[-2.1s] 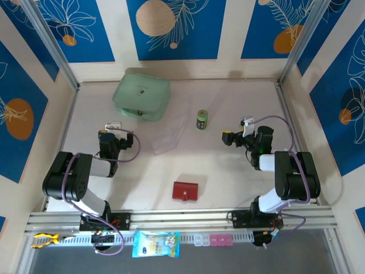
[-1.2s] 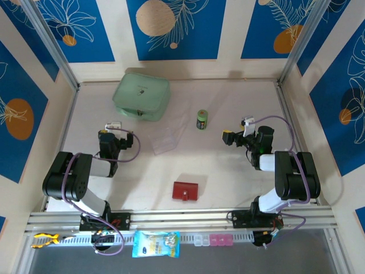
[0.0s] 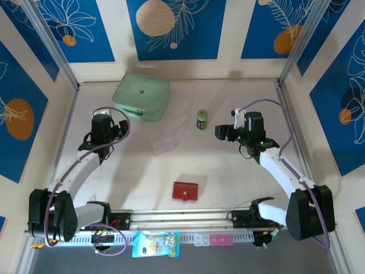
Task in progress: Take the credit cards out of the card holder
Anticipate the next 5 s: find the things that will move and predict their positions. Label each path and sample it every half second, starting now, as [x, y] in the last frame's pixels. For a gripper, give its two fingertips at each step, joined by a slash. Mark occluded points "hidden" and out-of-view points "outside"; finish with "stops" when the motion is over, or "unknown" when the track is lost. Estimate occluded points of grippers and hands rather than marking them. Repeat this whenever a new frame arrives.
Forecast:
clear plastic card stand: [167, 128] [167, 128] [167, 128] [168, 127] [172, 125] [180, 122] [184, 120] stops
robot's left gripper: [101, 126]/[119, 120] [131, 134]/[144, 131] [147, 136]/[151, 135] [149, 140]/[152, 139] [152, 137]/[153, 136] [166, 130]/[167, 130] [174, 127]/[174, 127] [173, 128]/[175, 128] [174, 125]/[176, 125] [170, 124]/[174, 124] [173, 143]/[175, 143]
robot's right gripper: [226, 123]/[241, 123] [216, 134]/[228, 135] [215, 135]/[227, 137] [216, 137]/[227, 138] [216, 137]/[228, 138] [217, 137]/[229, 139] [218, 137]/[230, 138] [218, 134]/[230, 136] [218, 135]/[230, 137] [208, 146]/[219, 147] [187, 184]/[197, 182]

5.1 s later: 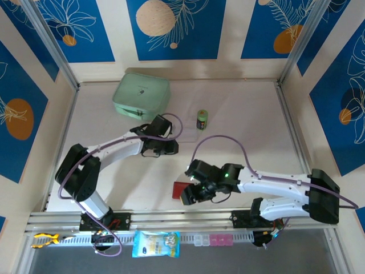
red card holder: [185, 191] [185, 191] [182, 190] [181, 188] [181, 188] [181, 188] [181, 188] [180, 179] [179, 169] stops
robot's left gripper: [174, 146]/[176, 146] [175, 153]/[178, 153] [172, 153]/[177, 153] [164, 159]/[176, 159] [174, 171]/[191, 174] [175, 177]/[193, 182] [175, 181]/[192, 185] [177, 174]/[191, 178] [173, 160]/[187, 161] [176, 163]/[191, 162] [174, 164]/[190, 162]
robot's right gripper: [185, 189]/[195, 187] [179, 197]/[191, 195] [183, 183]/[196, 183] [189, 166]/[201, 169] [220, 154]/[231, 160] [221, 156]/[232, 162] [221, 157]/[233, 162] [221, 157]/[232, 162] [220, 154]/[231, 159] [217, 156]/[228, 160] [208, 158]/[219, 161]

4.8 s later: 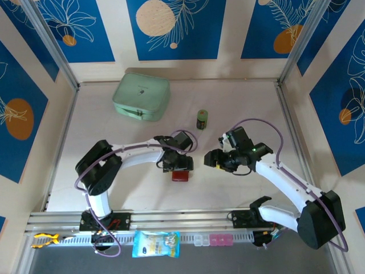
robot's left gripper: [174, 165]/[189, 164] [173, 164]/[187, 163] [174, 169]/[185, 167] [166, 162]/[172, 160] [162, 160]/[164, 159] [164, 160]/[166, 159] [172, 163]/[173, 163] [178, 166]/[178, 166] stops
robot's right gripper: [211, 157]/[222, 160] [205, 157]/[216, 160] [204, 157]/[215, 159] [194, 157]/[204, 158] [185, 159]/[192, 158] [187, 161]/[192, 161] [188, 162]/[191, 162] [190, 161]/[190, 161] [195, 159]/[195, 159] [199, 158]/[203, 158] [197, 159]/[203, 159]

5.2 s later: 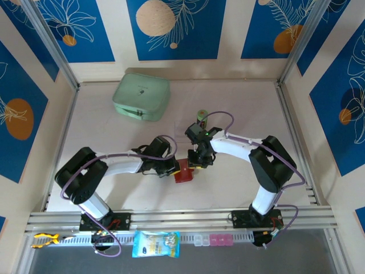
robot's left gripper: [178, 166]/[179, 166] [178, 166]/[179, 166] [178, 166]/[179, 166] [172, 160]/[175, 158] [160, 151]/[164, 149] [158, 152]/[162, 150] [163, 159]/[167, 157] [171, 165]/[172, 165] [172, 166]/[173, 166] [169, 165]/[170, 165] [168, 166]/[169, 165]
robot's right gripper: [197, 160]/[202, 160] [197, 161]/[200, 161] [199, 162]/[200, 163] [202, 161]/[203, 161] [204, 159]/[205, 159] [194, 155]/[194, 155] [195, 154]/[195, 154] [211, 158]/[211, 159] [215, 163]/[215, 163] [213, 162]/[213, 162] [212, 160]/[217, 160]

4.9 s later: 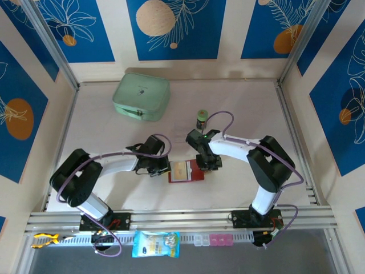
robot's right gripper: [212, 162]/[216, 161] [210, 155]/[216, 154] [192, 156]/[197, 156] [199, 165]/[205, 164] [197, 166]/[206, 165] [199, 163]/[209, 162] [203, 163]/[215, 162] [202, 165]/[217, 164] [202, 164]/[216, 164] [199, 158]/[212, 158] [189, 156]/[198, 157]

